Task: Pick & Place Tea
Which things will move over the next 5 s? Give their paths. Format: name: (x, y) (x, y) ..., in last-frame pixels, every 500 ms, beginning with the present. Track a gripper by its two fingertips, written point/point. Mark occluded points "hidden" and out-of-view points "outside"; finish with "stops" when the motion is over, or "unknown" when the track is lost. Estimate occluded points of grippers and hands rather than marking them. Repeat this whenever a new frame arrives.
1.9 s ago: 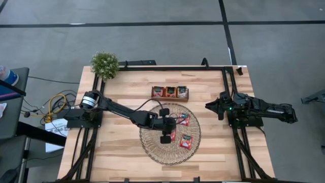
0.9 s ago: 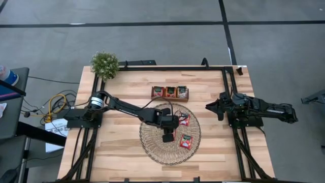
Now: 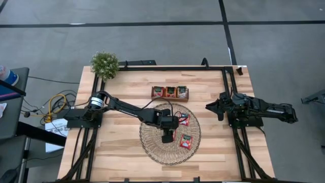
robot's left gripper: (173, 125)/(173, 132) (171, 122)/(172, 129) (170, 123)/(171, 129) (172, 124)/(173, 130) (169, 126)/(169, 133) (168, 127)/(169, 132) (168, 128)/(169, 129) (172, 126)/(172, 126) (170, 116)/(170, 116) (164, 97)/(164, 97) (161, 87)/(161, 87)

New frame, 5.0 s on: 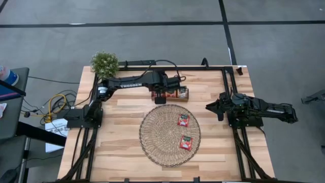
robot's left gripper: (161, 87)/(161, 87) (161, 86)/(161, 86) (160, 88)/(160, 88) (160, 90)/(160, 90) (160, 92)/(160, 92) (160, 92)/(160, 92) (160, 90)/(160, 94) (155, 83)/(156, 90) (158, 97)/(160, 104) (148, 107)/(151, 112) (133, 103)/(136, 108)
robot's right gripper: (205, 108)/(206, 106) (205, 108)/(206, 106) (205, 108)/(206, 106) (205, 108)/(206, 106) (205, 108)/(206, 106) (205, 108)/(206, 106) (205, 108)/(206, 106) (205, 107)/(205, 105) (204, 112)/(203, 110) (195, 118)/(195, 116) (183, 120)/(183, 116)

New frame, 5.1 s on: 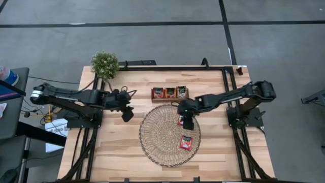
red tea packet: (183, 120) (183, 120) (182, 120) (182, 120) (176, 116) (170, 112) (166, 109) (165, 109) (163, 108) stops
robot's left gripper: (131, 103)/(134, 108) (127, 102)/(130, 107) (127, 102)/(130, 107) (127, 102)/(130, 107) (130, 102)/(132, 107) (147, 109)/(148, 114) (155, 104)/(156, 109) (156, 100)/(157, 103) (160, 100)/(161, 103) (161, 101)/(164, 104) (161, 103)/(162, 104)
robot's right gripper: (182, 120)/(182, 115) (184, 120)/(186, 115) (184, 120)/(186, 115) (183, 122)/(184, 120) (184, 120)/(184, 119) (175, 113)/(175, 112) (166, 106)/(166, 106) stops

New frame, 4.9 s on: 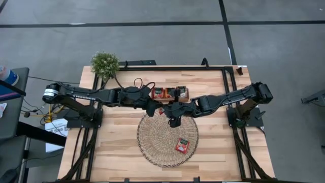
red tea packet: (162, 108) (162, 108) (157, 103) (157, 94) (159, 91) (159, 91) (160, 92) (160, 91) (159, 91) (158, 90) (158, 89)
robot's left gripper: (161, 103)/(163, 104) (162, 104)/(162, 104) (158, 101)/(158, 101) (155, 90)/(155, 90) (160, 89)/(160, 89) (160, 88)/(160, 88) (160, 88)/(160, 88) (161, 88)/(161, 88) (160, 87)/(160, 87) (159, 86)/(160, 87) (157, 82)/(158, 84)
robot's right gripper: (164, 106)/(164, 106) (163, 106)/(163, 106) (171, 109)/(171, 103) (183, 108)/(184, 103) (182, 111)/(183, 107) (181, 111)/(182, 107) stops

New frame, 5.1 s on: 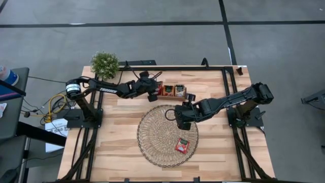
robot's left gripper: (157, 82)/(158, 84) (157, 83)/(157, 86) (155, 84)/(155, 87) (154, 83)/(155, 87) (151, 74)/(153, 79) (143, 93)/(145, 99) (138, 110)/(141, 115) (133, 109)/(135, 114) (128, 110)/(130, 115) stops
robot's right gripper: (179, 111)/(180, 108) (179, 110)/(180, 107) (179, 111)/(180, 107) (179, 112)/(180, 108) (179, 112)/(180, 108) (184, 133)/(183, 129) (187, 147)/(185, 144) (181, 146)/(181, 142) (182, 144)/(183, 140) stops

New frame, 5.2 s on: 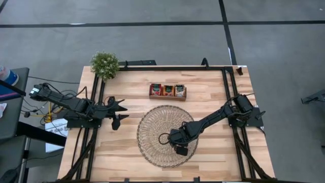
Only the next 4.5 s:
red tea packet: hidden (181, 145) hidden hidden hidden (154, 111) (154, 111) (152, 110) (153, 103) (157, 87)
robot's left gripper: (128, 110)/(129, 116) (130, 110)/(131, 116) (134, 113)/(133, 119) (141, 113)/(140, 117) (149, 109)/(151, 113) (152, 107)/(154, 111) (152, 109)/(152, 109) (150, 107)/(150, 107) (152, 98)/(152, 98) (156, 84)/(156, 84)
robot's right gripper: (181, 142)/(182, 140) (182, 140)/(182, 140) (171, 130)/(171, 130) (156, 112)/(156, 112) (153, 108)/(153, 108) (154, 108)/(154, 108) (153, 108)/(153, 108) (160, 108)/(160, 106) (184, 107)/(185, 104) (197, 109)/(198, 106)

